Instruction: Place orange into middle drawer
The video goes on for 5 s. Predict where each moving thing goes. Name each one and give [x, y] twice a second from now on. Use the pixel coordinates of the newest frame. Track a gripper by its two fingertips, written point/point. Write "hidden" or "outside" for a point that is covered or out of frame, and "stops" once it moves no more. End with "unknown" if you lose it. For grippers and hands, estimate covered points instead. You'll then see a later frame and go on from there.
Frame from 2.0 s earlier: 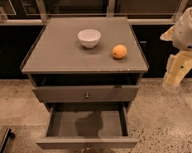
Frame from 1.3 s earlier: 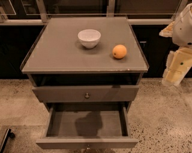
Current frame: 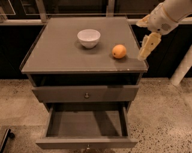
orange: [119, 52] [119, 52] [119, 52] [119, 52] [119, 52] [119, 52] [119, 51] [119, 52] [120, 55] [123, 56] [124, 66]
robot gripper: [140, 59]/[136, 24] [134, 59]/[132, 27] [128, 61]/[128, 31] [122, 62]/[124, 35] [118, 62]/[120, 38] [116, 61]/[117, 43] [116, 58]/[116, 47] [116, 59]/[116, 47] [116, 62]/[117, 50] [118, 64]/[120, 49] [117, 74]/[121, 58]

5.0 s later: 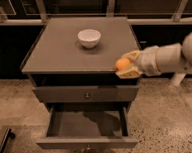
orange: [124, 66] [128, 86] [129, 92] [126, 109] [125, 112] [123, 114] [117, 123] [114, 125] [111, 126] [109, 128] [108, 129]
robot gripper: [117, 74]/[121, 58] [121, 93]/[126, 78] [121, 99]/[127, 85] [119, 113]/[126, 102] [118, 116]/[125, 106] [116, 118]/[124, 108] [111, 126]/[117, 118] [108, 128]/[114, 120] [105, 130]/[111, 122] [103, 131]/[109, 123] [101, 133]/[112, 121]

